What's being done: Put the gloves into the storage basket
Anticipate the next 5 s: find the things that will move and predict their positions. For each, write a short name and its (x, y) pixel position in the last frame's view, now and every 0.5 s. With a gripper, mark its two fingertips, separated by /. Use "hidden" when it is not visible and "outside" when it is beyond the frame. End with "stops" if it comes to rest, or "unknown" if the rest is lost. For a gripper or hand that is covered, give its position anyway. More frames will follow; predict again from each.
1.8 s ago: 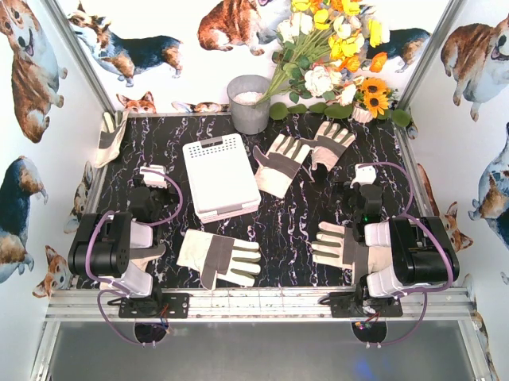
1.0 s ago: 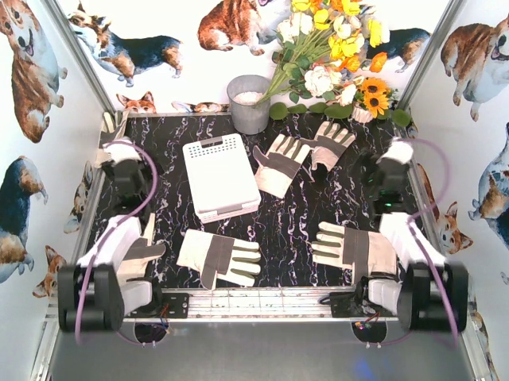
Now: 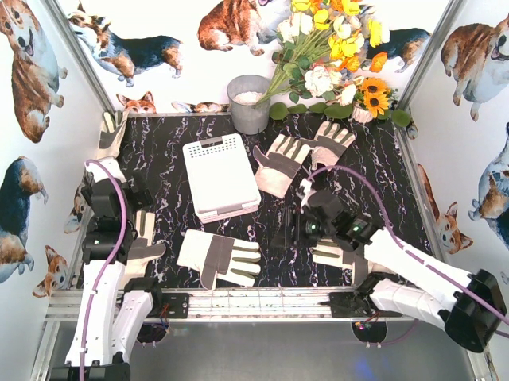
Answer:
cream and grey work glove: (219, 257) (219, 257) (219, 257) (223, 256) (250, 237) (265, 225) (261, 224) (258, 223) (257, 222) (257, 222) (259, 228)
left gripper: (154, 202)/(140, 173) (159, 200)/(147, 169) (161, 199)/(149, 168) (162, 198)/(150, 166) (210, 221)/(204, 191) (248, 237)/(245, 209) (261, 243)/(259, 214) (262, 235)/(262, 205) (252, 236)/(250, 206) (253, 238)/(251, 209) (262, 252)/(259, 223)
right gripper: (273, 244)/(285, 212) (265, 256)/(274, 224) (253, 269)/(262, 236) (262, 251)/(264, 243) (284, 229)/(283, 222) (294, 212)/(292, 206) (282, 203)/(280, 188) (282, 198)/(283, 167) (269, 238)/(282, 205) (266, 241)/(282, 210) (274, 243)/(284, 226)

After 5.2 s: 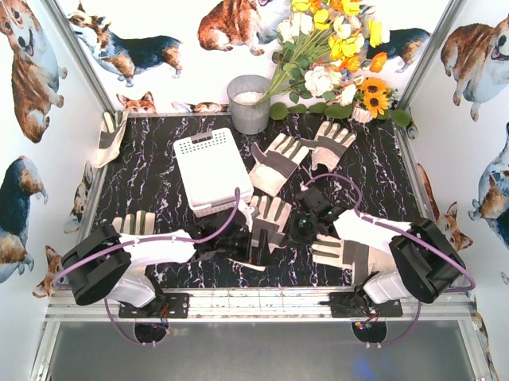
cream and grey work glove: (260, 233) (263, 237) (264, 237) (262, 242) (260, 249) stops
left gripper: (269, 264)/(266, 233) (260, 241)/(251, 217) (244, 246)/(241, 236) (243, 260)/(241, 256) (243, 275)/(242, 272) (249, 269)/(241, 243) (232, 240)/(228, 210) (205, 192)/(200, 159) (180, 181)/(174, 151) stops
right gripper: (282, 244)/(286, 237) (283, 248)/(286, 242) (283, 250)/(286, 244) (282, 252)/(286, 245) (283, 255)/(286, 248) (281, 253)/(285, 241) (289, 230)/(296, 199) (294, 194)/(302, 164) (276, 182)/(277, 156) (274, 174)/(272, 153) (289, 169)/(288, 164)

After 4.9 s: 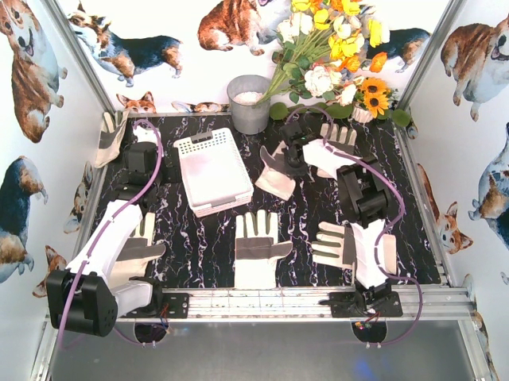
cream and grey work glove: (282, 167) (294, 168) (282, 169) (267, 167) (253, 180) (239, 199) (243, 206) (246, 208) (254, 206) (261, 206) (261, 201)
left gripper: (181, 181)/(175, 150) (192, 177)/(183, 146) (254, 172)/(238, 159) (259, 169)/(256, 167) (252, 181)/(250, 180) (243, 200)/(241, 197) (248, 207)/(246, 204) (250, 209)/(249, 206) (260, 217)/(258, 212) (262, 208)/(249, 186) (256, 198)/(245, 195)
right gripper: (287, 168)/(285, 163) (303, 174)/(302, 169) (294, 181)/(296, 178) (282, 179)/(285, 179) (276, 180)/(290, 167) (268, 181)/(293, 145) (262, 193)/(274, 145) (259, 205)/(268, 162) (267, 200)/(270, 183) (265, 202)/(269, 198) (261, 200)/(264, 198)

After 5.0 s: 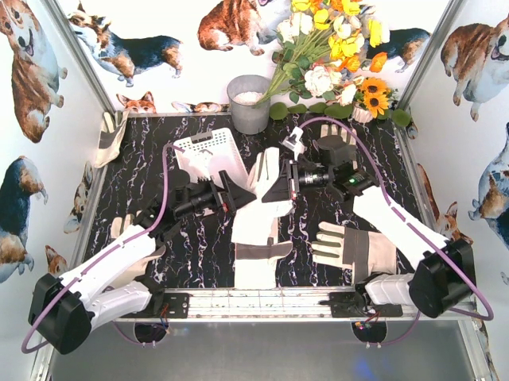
cream and grey work glove: (261, 201) (259, 200) (258, 208) (257, 223) (257, 245) stops
left gripper: (256, 197)/(245, 195) (258, 200)/(252, 200) (247, 196)/(244, 197) (245, 213)/(242, 213) (247, 236)/(245, 236) (246, 237)/(243, 238) (246, 238)/(243, 239) (247, 237)/(245, 238) (247, 234)/(244, 235) stops
right gripper: (261, 200)/(264, 198) (261, 199)/(263, 198) (263, 211)/(266, 209) (265, 227)/(267, 224) (267, 248)/(268, 246) stops

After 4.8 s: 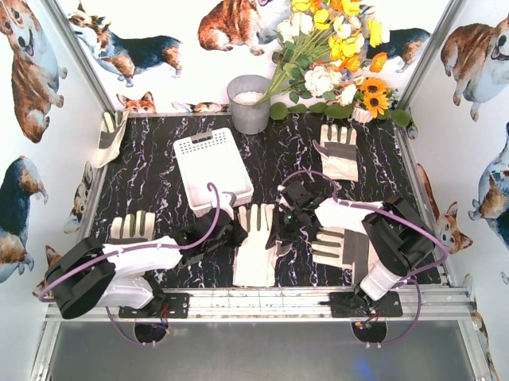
left gripper: (248, 234)/(246, 235) (246, 229)/(243, 227) (253, 232)/(244, 224) (250, 240)/(245, 234) (248, 241)/(245, 237) (252, 241)/(246, 229) (254, 245)/(246, 229) (253, 247)/(245, 232) (251, 248)/(245, 235) (249, 247)/(245, 240) (248, 247)/(245, 244)
right gripper: (265, 248)/(266, 246) (268, 251)/(270, 248) (269, 252)/(270, 248) (271, 252)/(275, 238) (285, 236)/(293, 208) (289, 244)/(301, 217) (284, 251)/(294, 225) (283, 254)/(289, 237) (282, 253)/(287, 243) (280, 249)/(288, 231) (282, 246)/(293, 223)

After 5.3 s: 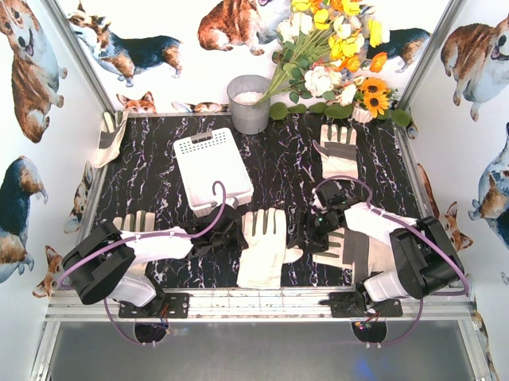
left gripper: (248, 247)/(245, 244) (248, 247)/(245, 244) (248, 247)/(245, 244) (248, 247)/(245, 244) (248, 247)/(245, 244) (248, 247)/(245, 244) (250, 250)/(249, 241) (266, 258)/(271, 228) (277, 262)/(286, 236) (281, 264)/(291, 244) (277, 260)/(285, 246)
right gripper: (287, 247)/(300, 222) (282, 249)/(298, 224) (280, 247)/(298, 222) (279, 245)/(298, 221) (278, 242)/(299, 219) (282, 249)/(294, 235) (286, 254)/(290, 247) (283, 248)/(288, 244) (284, 247)/(289, 242) (291, 243)/(294, 234) (299, 239)/(300, 225)

